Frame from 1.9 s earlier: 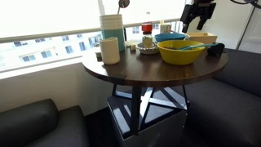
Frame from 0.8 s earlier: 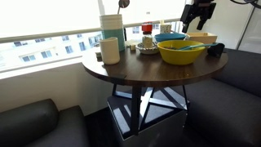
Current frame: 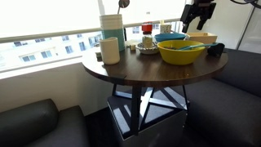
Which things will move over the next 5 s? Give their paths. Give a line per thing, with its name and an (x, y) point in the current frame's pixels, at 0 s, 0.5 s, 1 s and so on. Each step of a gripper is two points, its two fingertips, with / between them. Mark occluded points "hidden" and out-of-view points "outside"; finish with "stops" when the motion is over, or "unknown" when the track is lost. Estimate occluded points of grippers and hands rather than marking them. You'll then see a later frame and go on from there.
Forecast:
gripper: (198, 30)/(184, 33) (198, 30)/(184, 33) (198, 30)/(184, 33) (198, 30)/(184, 33) (198, 30)/(184, 33) (198, 30)/(184, 33) (198, 30)/(184, 33) (200, 31)/(186, 34) (202, 29)/(188, 31) (205, 27)/(189, 26) (204, 20)/(188, 16)

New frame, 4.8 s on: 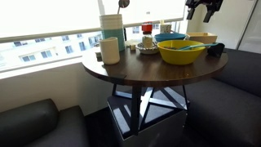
gripper: (205, 23)/(190, 20) (203, 15)/(188, 11) (200, 14)/(187, 11) (201, 14)/(189, 12) (201, 14)/(189, 12) (202, 15)/(189, 13) (206, 20)/(190, 17) (204, 20)/(186, 16) (206, 16)/(189, 16) stops

